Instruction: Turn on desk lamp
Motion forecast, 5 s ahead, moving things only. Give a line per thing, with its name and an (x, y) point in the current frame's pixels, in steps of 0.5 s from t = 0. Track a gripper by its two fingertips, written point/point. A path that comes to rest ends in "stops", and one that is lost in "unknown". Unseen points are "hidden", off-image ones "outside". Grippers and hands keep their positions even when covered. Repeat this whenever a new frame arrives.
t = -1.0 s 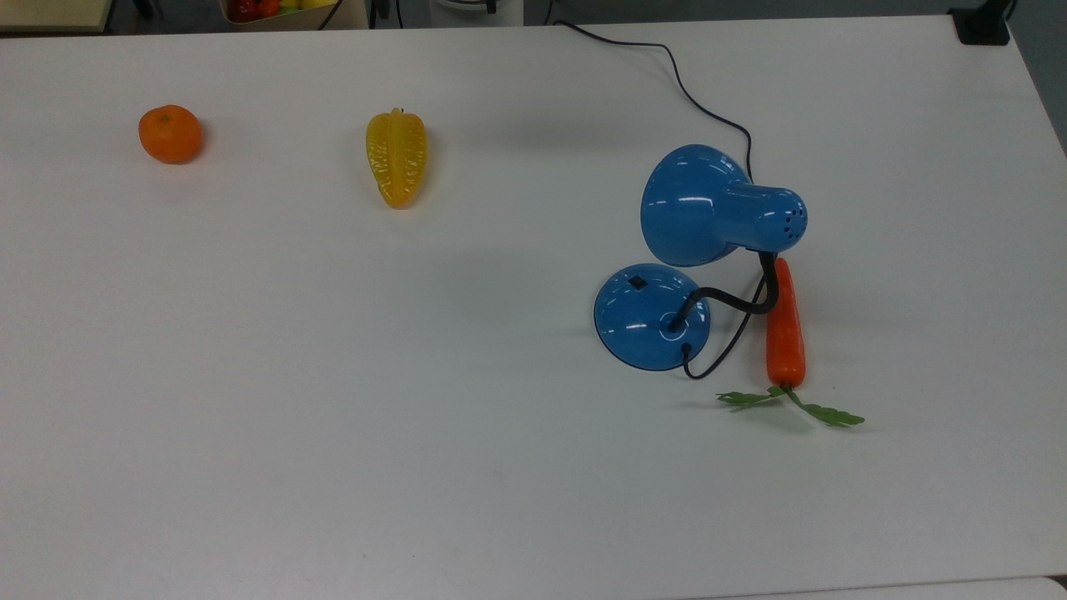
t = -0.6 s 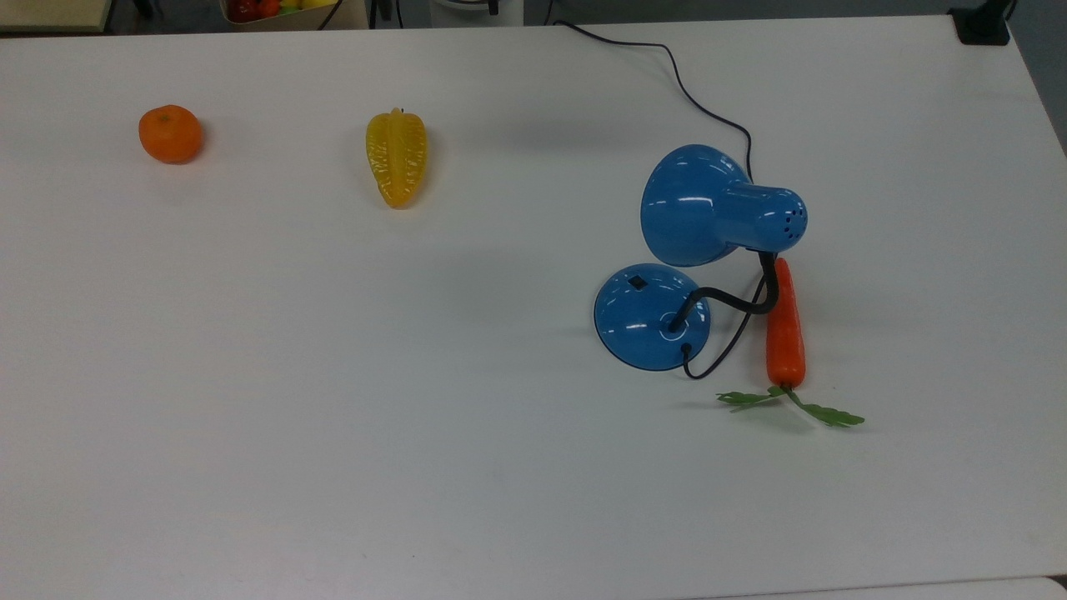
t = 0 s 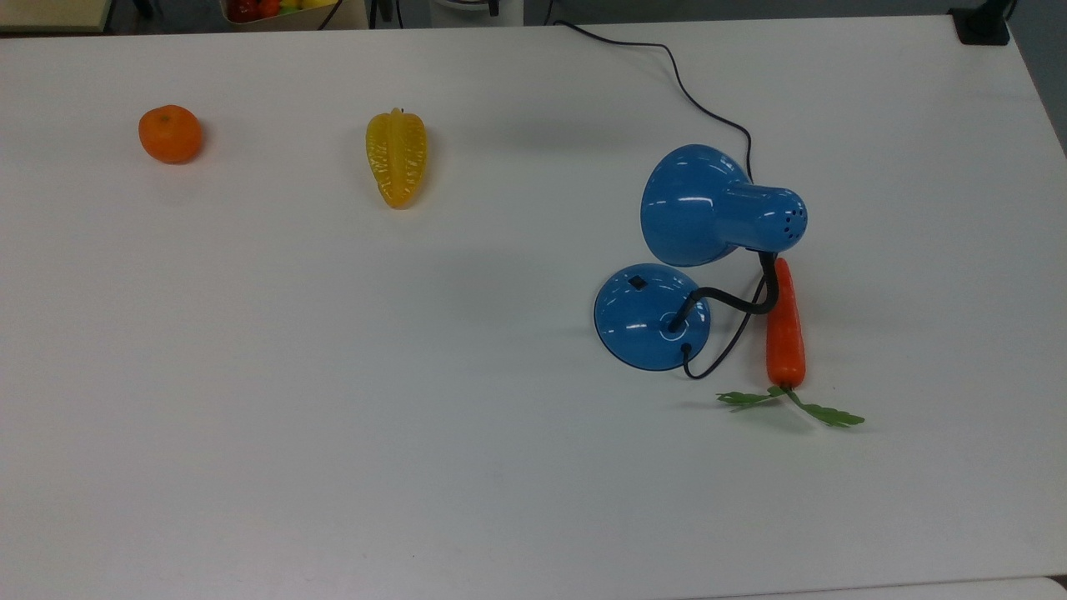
gripper: (399, 16)/(492, 13) (405, 23)/(492, 20) (447, 34)/(483, 33) (491, 47)/(492, 47) (495, 48)/(496, 48) (510, 61)/(511, 61) (516, 88)/(517, 88) (560, 171)/(561, 171) (602, 224)/(603, 223) (629, 260)/(629, 260) (647, 281)/(648, 280)

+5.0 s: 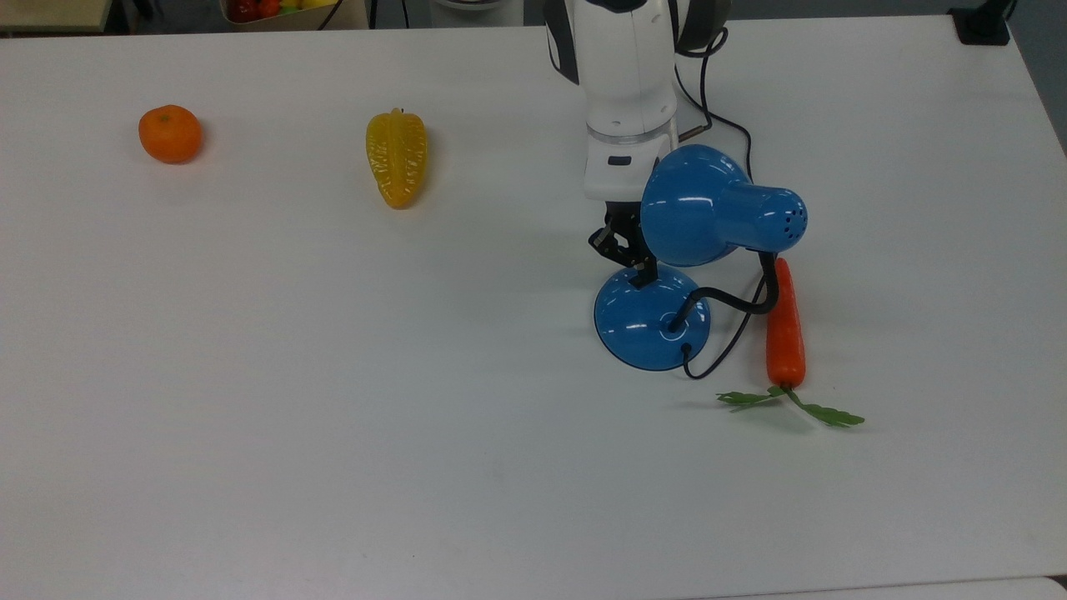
gripper: (647, 281)/(648, 281) (648, 286)/(648, 286) (648, 287)/(648, 286) (650, 292)/(651, 292) (650, 292)/(651, 292) (649, 285)/(650, 284) (637, 238)/(637, 238) (606, 151)/(612, 149) (537, 42)/(604, 31) outside outside

